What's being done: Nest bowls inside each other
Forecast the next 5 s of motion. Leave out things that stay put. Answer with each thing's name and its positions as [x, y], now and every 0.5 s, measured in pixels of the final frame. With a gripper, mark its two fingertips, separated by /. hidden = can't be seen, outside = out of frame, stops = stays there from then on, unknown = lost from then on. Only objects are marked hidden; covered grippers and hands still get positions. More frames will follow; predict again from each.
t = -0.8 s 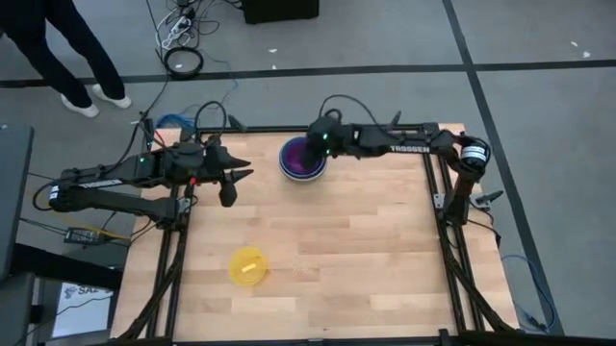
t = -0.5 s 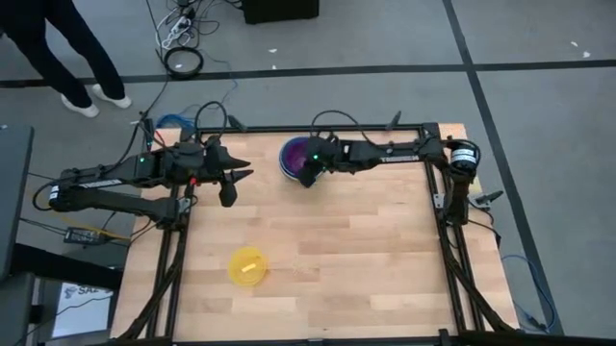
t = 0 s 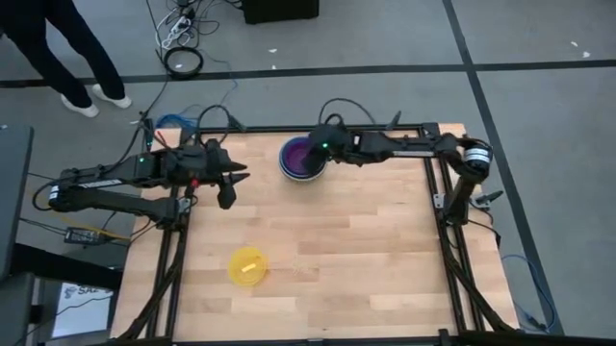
yellow bowl: [247, 266] [247, 266] [247, 266] [247, 266] [247, 266] [247, 266] [248, 266] [249, 266] [255, 264] [270, 235] [289, 188]
robot's left gripper: [247, 167]/[249, 174] [233, 221]/[234, 227] [240, 241]/[242, 247] [244, 252]/[248, 257] [242, 249]/[246, 254] [238, 245]/[243, 251] [238, 248]/[243, 253] [241, 251]/[245, 257] [245, 255]/[245, 255] [266, 208]/[266, 208] [284, 144]/[284, 144]
robot's right gripper: [307, 150]/[312, 145] [361, 128]/[367, 123] [367, 146]/[373, 140] [363, 161]/[367, 154] stops

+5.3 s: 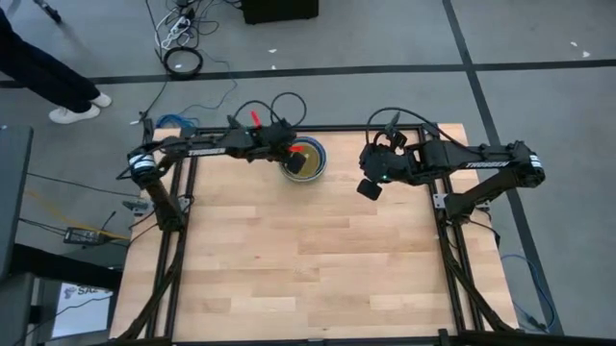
robot's left gripper: [289, 151]/[290, 152] [293, 146]/[296, 148] [289, 140]/[293, 143] [286, 156]/[289, 159] [280, 135]/[283, 138] [234, 142]/[235, 148] [212, 163]/[212, 169] [226, 177]/[227, 182] [237, 186]/[238, 191] stops
robot's right gripper: [363, 163]/[367, 155] [365, 170]/[369, 163] [364, 170]/[368, 164] [362, 169]/[366, 162] [353, 165]/[357, 158] [393, 164]/[391, 153] [443, 164]/[441, 155] [418, 179]/[418, 171] [388, 200]/[388, 193] [382, 202]/[382, 195] [382, 202]/[382, 195]

